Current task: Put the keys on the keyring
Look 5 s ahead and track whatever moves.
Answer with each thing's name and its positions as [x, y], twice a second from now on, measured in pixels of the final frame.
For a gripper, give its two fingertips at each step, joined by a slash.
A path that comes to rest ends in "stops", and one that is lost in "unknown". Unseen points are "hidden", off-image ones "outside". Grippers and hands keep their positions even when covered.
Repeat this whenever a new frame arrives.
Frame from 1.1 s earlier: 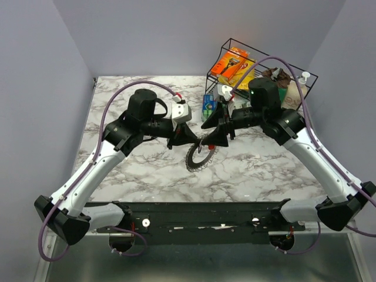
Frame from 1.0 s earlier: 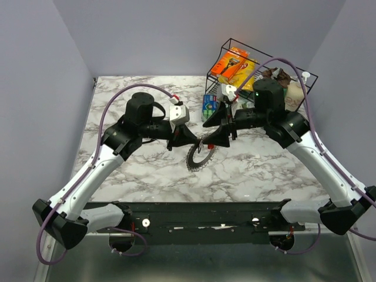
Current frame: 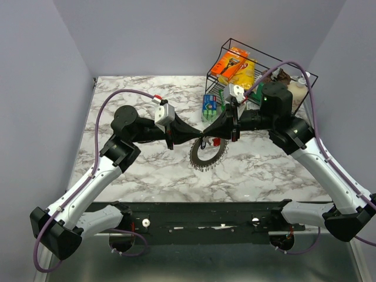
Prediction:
metal disc with keyrings: [209, 151] [195, 149] [199, 149] [204, 150] [196, 151] [197, 151] [200, 152] [201, 153] [205, 151] [209, 156] [208, 163]
red-tagged key: [216, 142] hidden hidden hidden hidden [207, 141] hidden hidden hidden hidden hidden
black-tagged key: [204, 143] hidden hidden hidden [203, 145] [202, 146] [203, 147] hidden [208, 147] [211, 152] [207, 157]
robot's left gripper: [203, 133]/[203, 133] [203, 134]/[203, 134] [202, 133]/[202, 133] [202, 135]/[202, 135] [204, 134]/[204, 134] [205, 133]/[205, 133] [205, 134]/[205, 134] [204, 135]/[204, 135] [210, 133]/[210, 133] [212, 139]/[212, 139] [205, 150]/[205, 150]
robot's right gripper: [204, 132]/[204, 132] [205, 134]/[205, 127] [205, 131]/[205, 131] [205, 134]/[205, 134] [204, 136]/[204, 136] [203, 136]/[203, 136] [206, 143]/[209, 127] [210, 145]/[217, 122] stops

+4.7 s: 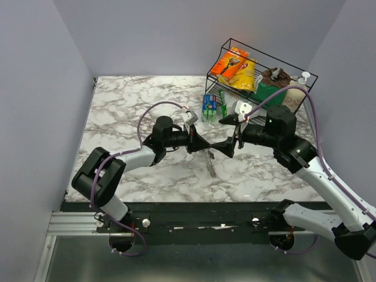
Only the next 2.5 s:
red-tagged key: hidden [200, 148] [196, 147] [192, 145] stops
black-tagged key: [211, 155] [204, 158] [199, 162] [197, 166] stops
robot's left gripper: [211, 145]/[211, 145] [200, 150]/[200, 150] [190, 147]/[201, 155] [186, 133]/[199, 142] [178, 129]/[194, 135] [167, 125]/[185, 129]
robot's right gripper: [211, 143]/[219, 122] [211, 145]/[218, 123] [210, 145]/[217, 123] [209, 145]/[217, 123] [206, 149]/[214, 130] [213, 136]/[229, 126]

